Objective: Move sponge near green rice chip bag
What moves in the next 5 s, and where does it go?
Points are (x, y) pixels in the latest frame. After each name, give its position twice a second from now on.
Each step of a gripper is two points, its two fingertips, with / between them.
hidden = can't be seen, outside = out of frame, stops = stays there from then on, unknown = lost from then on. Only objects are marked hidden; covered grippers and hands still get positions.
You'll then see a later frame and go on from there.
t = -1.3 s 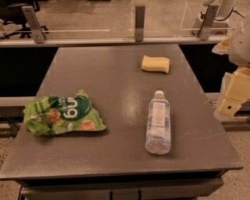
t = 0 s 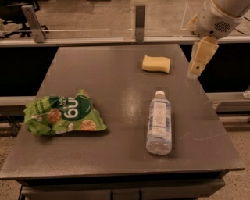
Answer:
yellow sponge: (156, 64) (156, 64) (156, 64) (156, 64) (156, 64) (156, 64) (154, 68) (151, 62) (138, 57) (114, 63) (101, 70)
robot gripper: (191, 77)/(187, 27) (175, 68)/(176, 25) (159, 59)/(164, 24) (153, 62)/(162, 28) (150, 70)/(159, 39) (148, 75)/(154, 50) (148, 75)/(150, 62) (145, 69)/(146, 57) (133, 65)/(132, 52) (111, 71)/(106, 58) (99, 78)/(92, 65)

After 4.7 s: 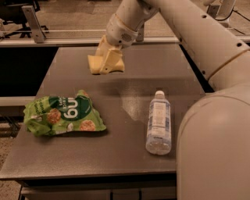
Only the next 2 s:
yellow sponge: (106, 64) (99, 72) (95, 79) (98, 83) (97, 82)
robot gripper: (104, 73)/(98, 60) (97, 81)/(90, 68) (94, 87)/(85, 74) (103, 91)/(86, 62) (117, 91)/(100, 52)

